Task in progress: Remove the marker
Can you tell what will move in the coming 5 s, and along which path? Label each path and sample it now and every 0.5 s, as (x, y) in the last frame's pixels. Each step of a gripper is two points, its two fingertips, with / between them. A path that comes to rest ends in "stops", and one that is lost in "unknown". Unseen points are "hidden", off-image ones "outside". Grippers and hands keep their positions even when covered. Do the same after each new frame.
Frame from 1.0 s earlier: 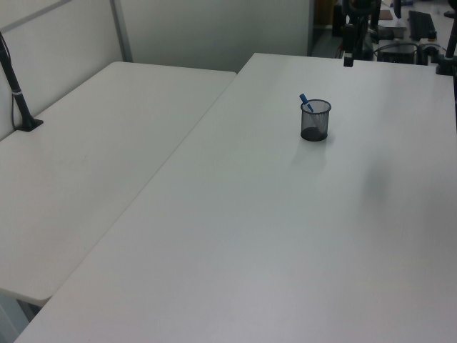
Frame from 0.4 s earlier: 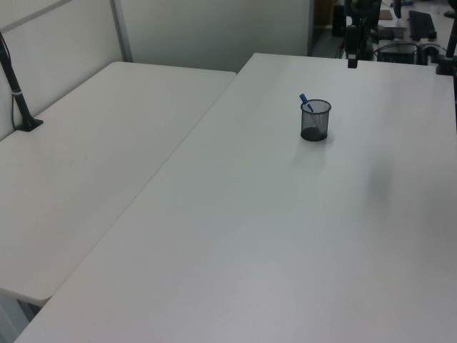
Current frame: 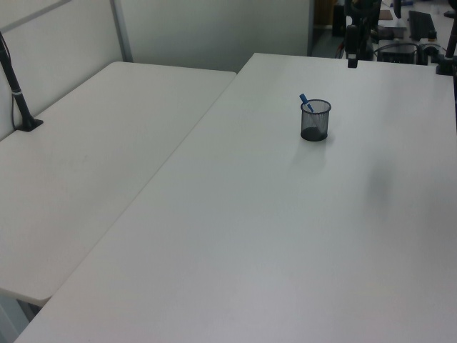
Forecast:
white marker with blue cap: (312, 114) (312, 114) (312, 114) (312, 114) (312, 114) (312, 114) (312, 114) (311, 113) (313, 102) (316, 76) (323, 95)
gripper: (361, 56)/(353, 68) (361, 56)/(353, 68) (358, 55)/(349, 66) (336, 58)/(326, 70) (325, 74)/(316, 84) (311, 87)/(303, 96) (302, 96)/(296, 102) (300, 98)/(297, 100) (299, 87)/(297, 90) (304, 55)/(302, 58) (307, 76)/(305, 79)

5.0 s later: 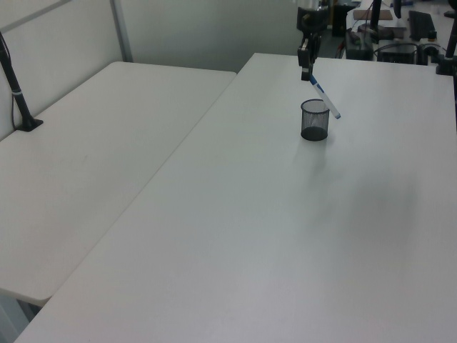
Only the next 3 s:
white marker with blue cap: (323, 96) (327, 131) (326, 160) (322, 180) (318, 191) (317, 193) (318, 189)
gripper: (307, 78)/(305, 80) (307, 117)/(305, 120) (307, 153)/(305, 156) (298, 163)/(295, 168) (297, 121)/(288, 138) (316, 68)/(303, 80) (343, 45)/(330, 55)

